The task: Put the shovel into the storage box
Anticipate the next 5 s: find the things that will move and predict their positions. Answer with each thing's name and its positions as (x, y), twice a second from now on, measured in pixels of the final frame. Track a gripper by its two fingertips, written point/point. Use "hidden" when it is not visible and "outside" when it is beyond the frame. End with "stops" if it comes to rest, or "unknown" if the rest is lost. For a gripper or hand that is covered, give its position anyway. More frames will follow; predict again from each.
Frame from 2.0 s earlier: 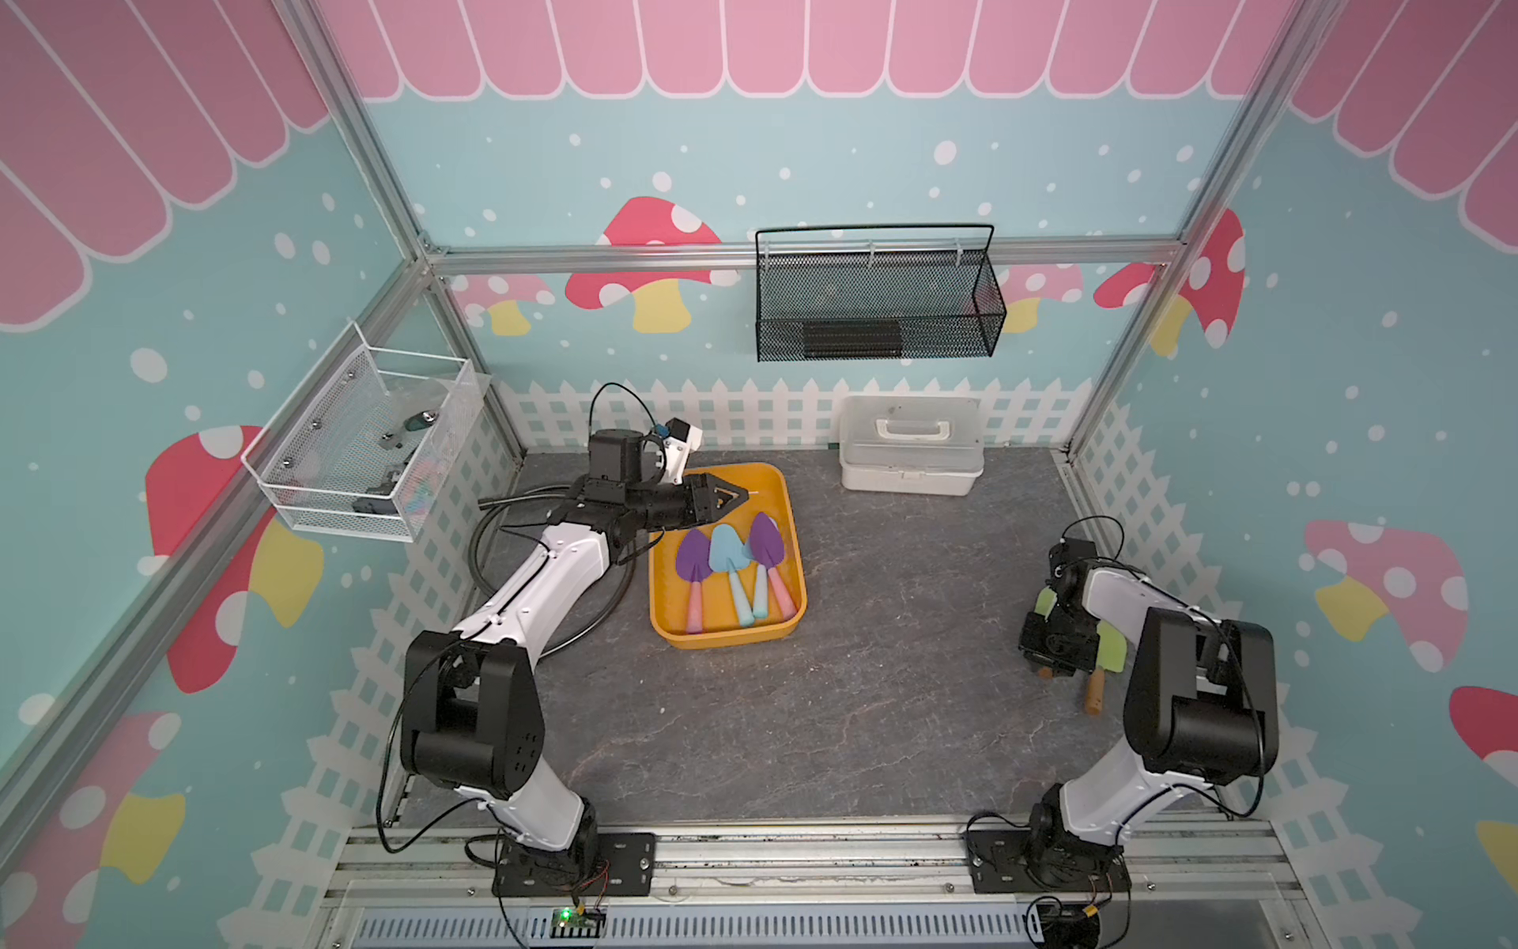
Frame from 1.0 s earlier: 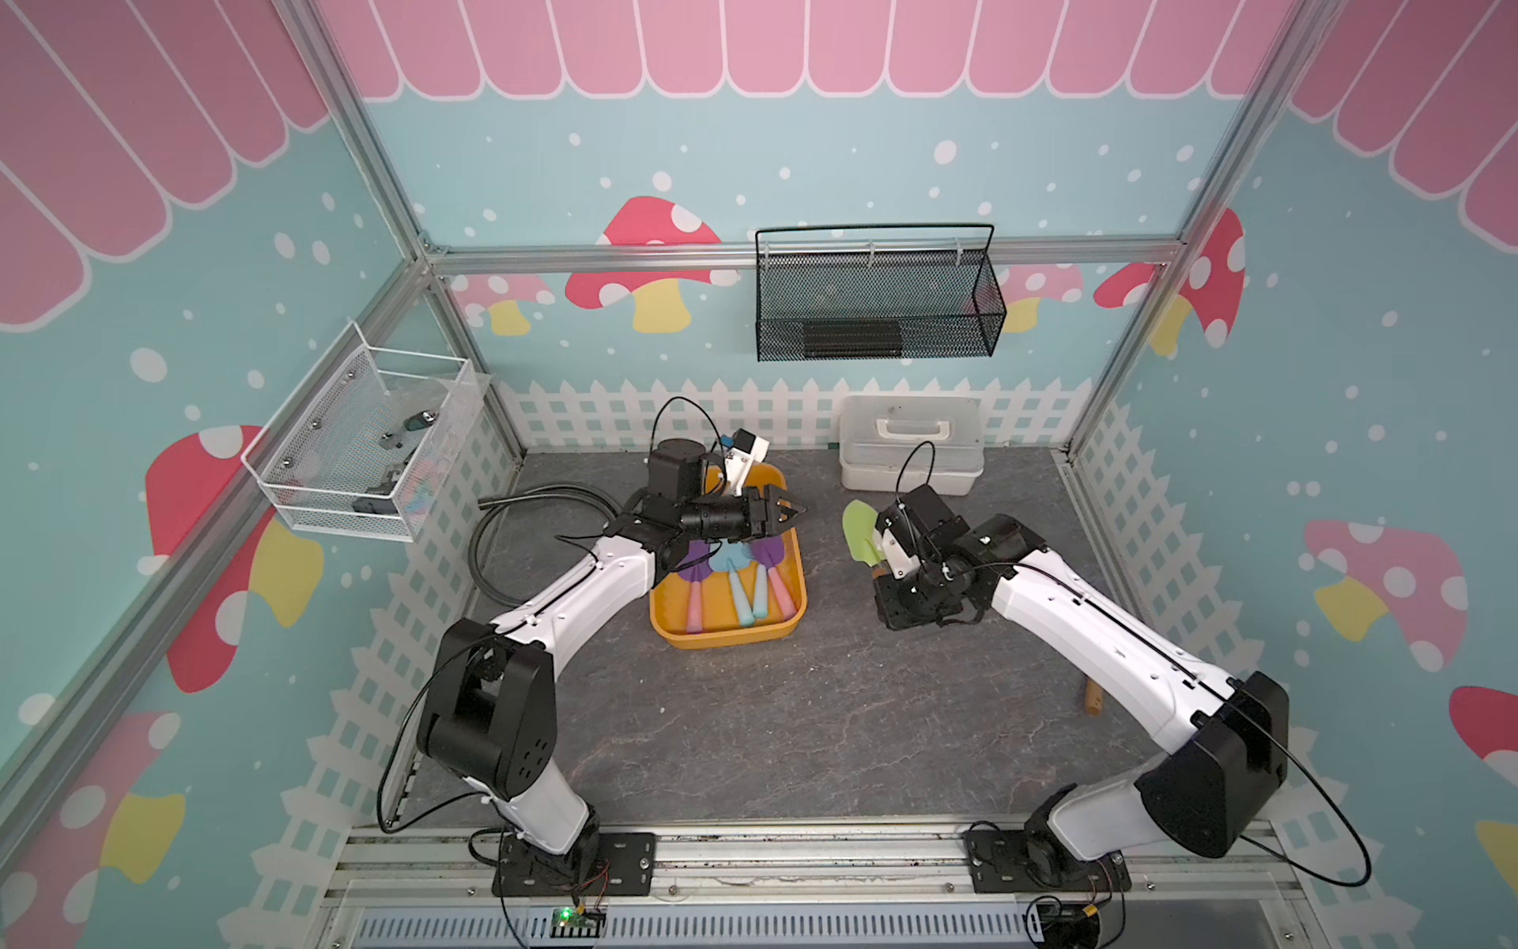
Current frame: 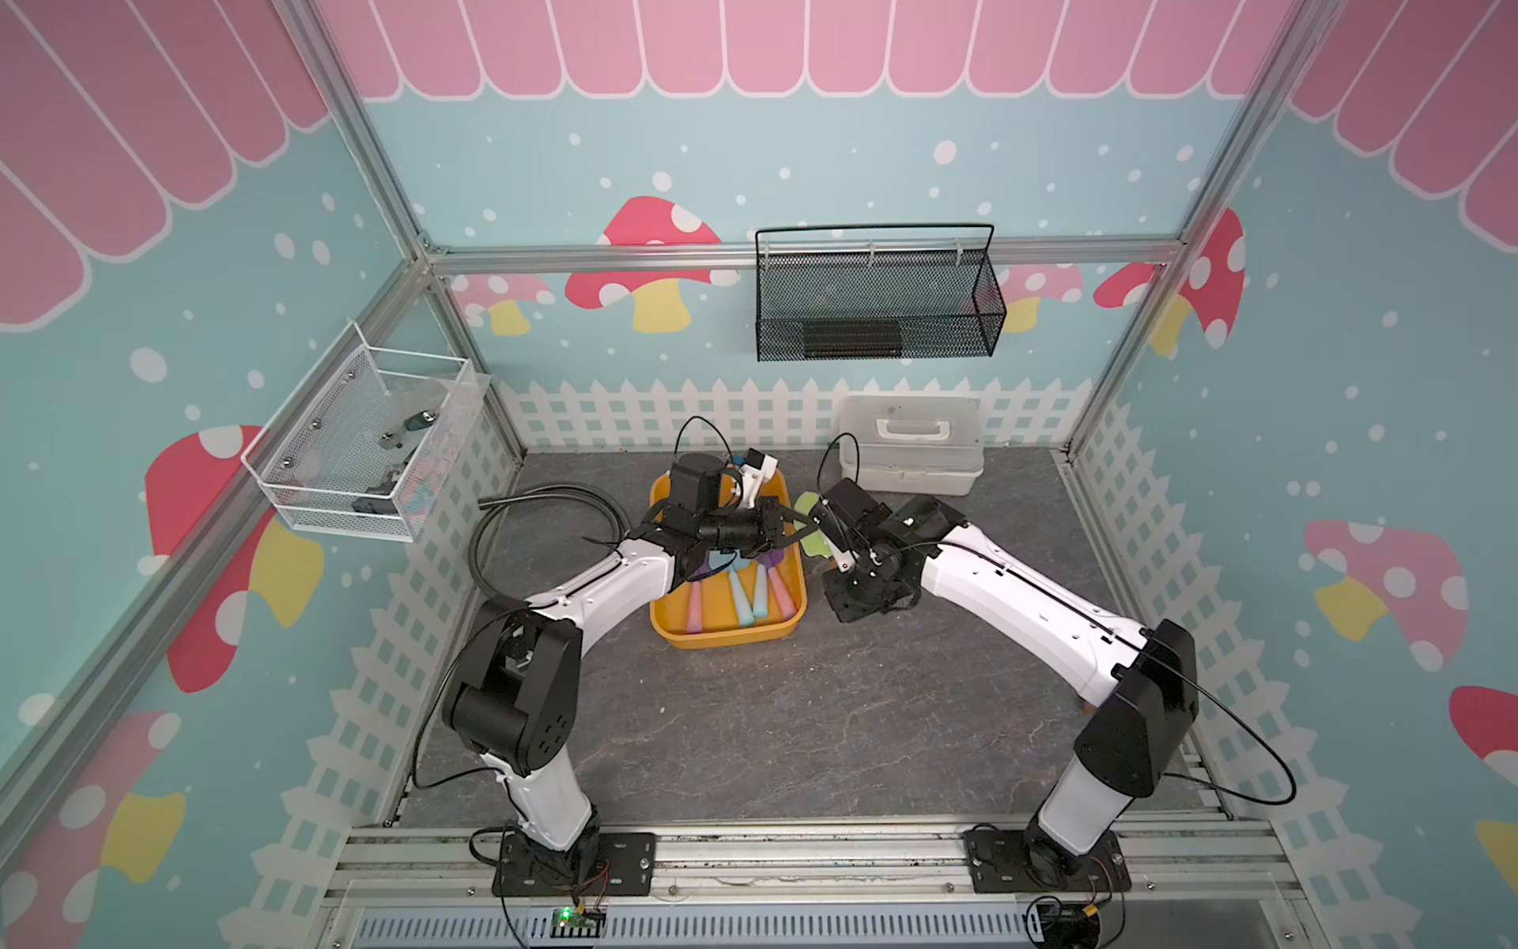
green shovel with wooden handle: (828, 548) (818, 541) (783, 526) (749, 537) (738, 553) (745, 569) stops
green shovel with wooden handle: (1101, 662) (1101, 662) (1101, 662) (1101, 662) (1101, 662) (1101, 662) (1101, 662) (1101, 662) (1100, 662) (1096, 662) (1063, 630)
robot's left gripper: (814, 528)/(815, 527) (823, 530)/(824, 529) (745, 490)/(746, 490) (721, 526)/(722, 525) (723, 534)/(724, 533) (724, 542)/(732, 536) (717, 534)/(730, 525) (709, 477)/(723, 471) (710, 494)/(724, 488) stops
robot's right gripper: (846, 604)/(856, 600) (840, 599)/(862, 589) (873, 584)/(910, 571) (940, 621)/(980, 615) (972, 633)/(1014, 632) (973, 632)/(1020, 632) (994, 632)/(1046, 638) (1047, 658)/(1097, 681) (1063, 679)/(1107, 707) (1071, 685)/(1101, 708) (1071, 683)/(1079, 690)

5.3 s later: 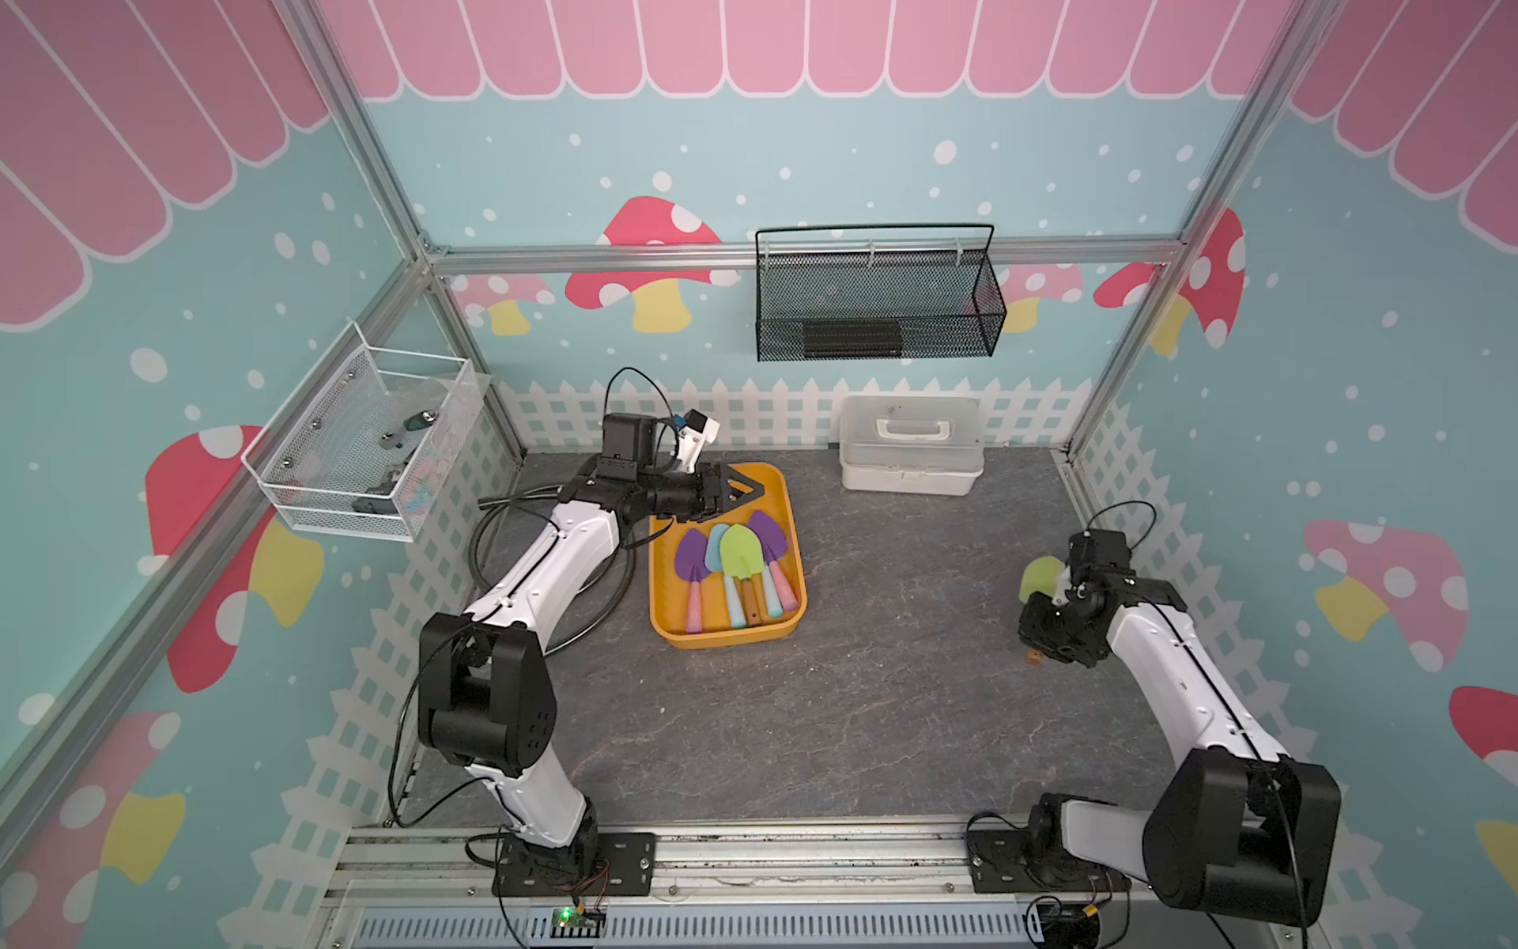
green shovel with wooden handle: (1039, 607) (908, 567) (867, 549) (838, 537) (839, 538) (840, 539) (839, 538) (829, 535) (785, 527) (754, 544) (738, 565)
robot's left gripper: (746, 498)/(762, 491) (783, 510)/(796, 504) (792, 529)/(805, 522) (797, 527)/(806, 519) (784, 526)/(795, 518) (798, 527)/(808, 518) (815, 514)/(816, 513) (817, 511)/(818, 510) (765, 499)/(765, 499) (725, 526)/(726, 525) (726, 545)/(727, 545)
robot's right gripper: (1026, 638)/(1035, 642) (898, 607)/(908, 607) (852, 588)/(862, 586) (840, 575)/(850, 574) (843, 578)/(853, 576) (842, 579)/(852, 577) (839, 582)/(849, 580) (832, 581)/(854, 576) (857, 564)/(886, 558) (903, 601)/(934, 595) (913, 610)/(943, 605)

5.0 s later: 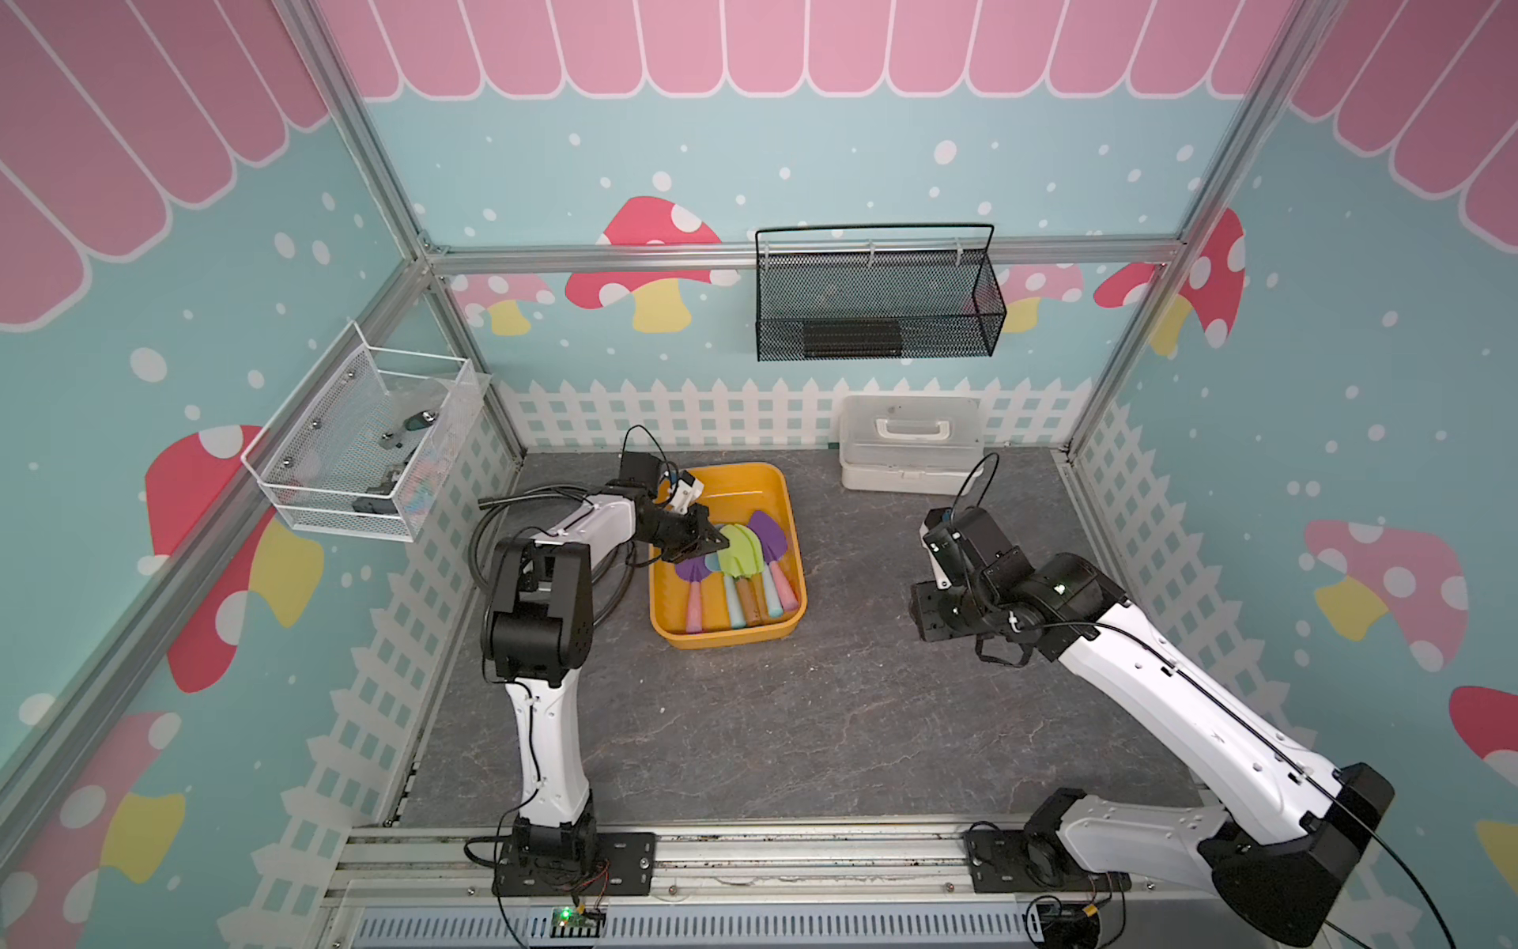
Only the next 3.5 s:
robot's left gripper: (726, 545)/(727, 544) (723, 551)/(732, 545) (715, 532)/(731, 524) (646, 496)/(692, 484) (586, 588)/(640, 576) (573, 574)/(625, 563) stops
robot's right gripper: (912, 609)/(943, 604) (913, 612)/(944, 607) (912, 607)/(945, 602) (933, 576)/(977, 573) (976, 614)/(1043, 612) (1003, 599)/(1068, 606) (981, 576)/(1041, 577) (981, 572)/(1040, 574)

